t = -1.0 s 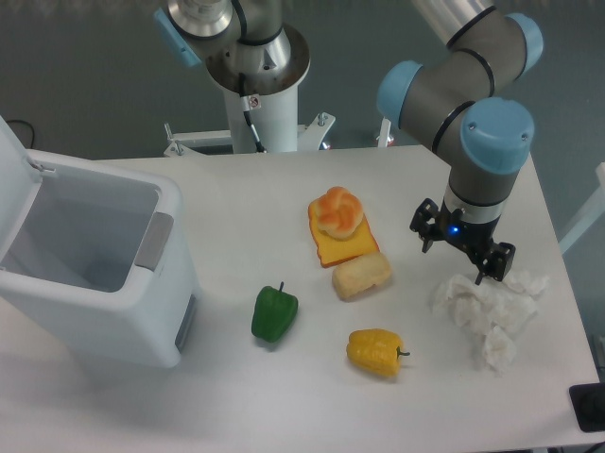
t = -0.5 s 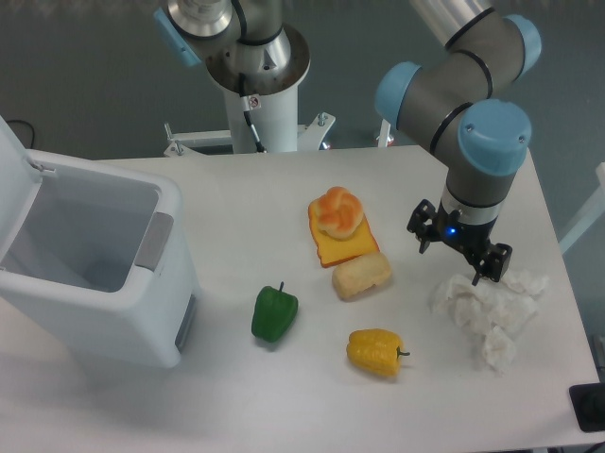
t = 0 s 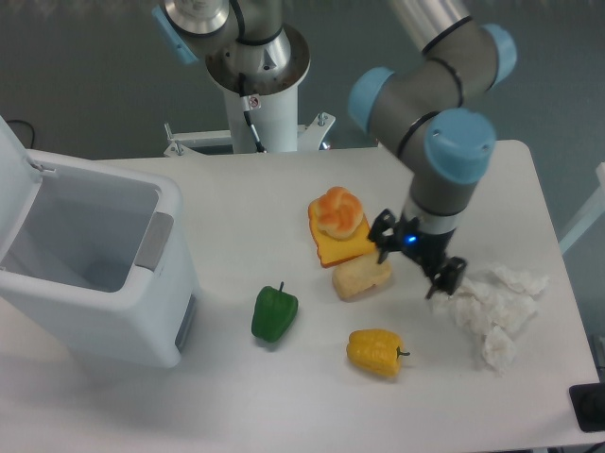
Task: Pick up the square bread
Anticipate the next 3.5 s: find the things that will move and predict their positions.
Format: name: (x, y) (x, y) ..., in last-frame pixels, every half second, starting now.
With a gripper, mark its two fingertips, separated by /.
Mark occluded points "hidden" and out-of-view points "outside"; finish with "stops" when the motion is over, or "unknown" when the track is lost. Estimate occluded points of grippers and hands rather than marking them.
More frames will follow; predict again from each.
pale square bread: (361, 276) (361, 276) (361, 276) (364, 279) (376, 288) (400, 300) (441, 306) (463, 308)
gripper: (428, 293)/(382, 261) (382, 312)/(342, 277) (371, 292)/(336, 259) (361, 289)/(337, 266) (360, 289)/(346, 277) (399, 308)/(382, 294) (448, 308)/(435, 300) (464, 309)/(451, 300)

